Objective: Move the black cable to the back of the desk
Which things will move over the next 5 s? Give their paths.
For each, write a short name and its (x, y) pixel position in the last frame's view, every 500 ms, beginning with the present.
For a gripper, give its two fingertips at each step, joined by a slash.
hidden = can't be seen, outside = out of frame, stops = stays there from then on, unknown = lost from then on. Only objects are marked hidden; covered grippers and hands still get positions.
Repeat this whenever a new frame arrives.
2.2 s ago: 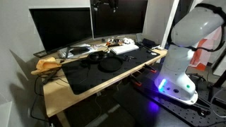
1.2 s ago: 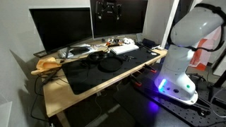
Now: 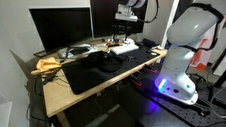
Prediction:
gripper: (125, 41)/(114, 39) (128, 44)/(118, 44) (128, 45)/(118, 45) (130, 50)/(120, 50) (131, 53)/(122, 54) (131, 54)/(122, 56) (130, 56)/(121, 58) (128, 57)/(120, 59) (125, 58)/(121, 59) (123, 57)/(122, 58) (124, 51)/(123, 51)

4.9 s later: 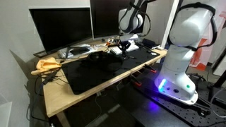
coiled black cable: (125, 56) (121, 50) (118, 44) (113, 39) (111, 36) (110, 37) (107, 38) (103, 39) (101, 41) (99, 43) (98, 45)
gripper: (124, 53)/(123, 53) (123, 46)/(122, 46) (117, 41)/(116, 41) (112, 35)/(111, 35) (110, 32)/(109, 32) (110, 33)/(109, 33) (106, 33)/(105, 32) (103, 32)/(102, 31) (101, 33)/(100, 33) (99, 36)/(98, 36) (99, 39)/(98, 39)

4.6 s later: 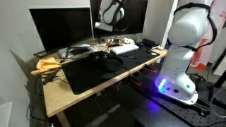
coiled black cable: (99, 43) (98, 46) (97, 48) (97, 50) (97, 51) (97, 52) (97, 53) (97, 54) (97, 54) (98, 54) (99, 53)
gripper: (99, 37)/(98, 36) (99, 40)/(98, 40) (98, 42)/(97, 42) (97, 44)/(96, 44) (97, 45)/(96, 45) (97, 46)/(96, 46) (98, 49)/(97, 49) (97, 51)/(96, 51) (98, 51)/(97, 51) (98, 52)/(97, 52) (100, 52)/(99, 53)

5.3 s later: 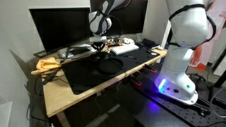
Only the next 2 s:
gripper: (100, 52)/(99, 53) (101, 51)/(98, 51) (104, 48)/(96, 49) (104, 46)/(94, 47) (105, 42)/(95, 43)

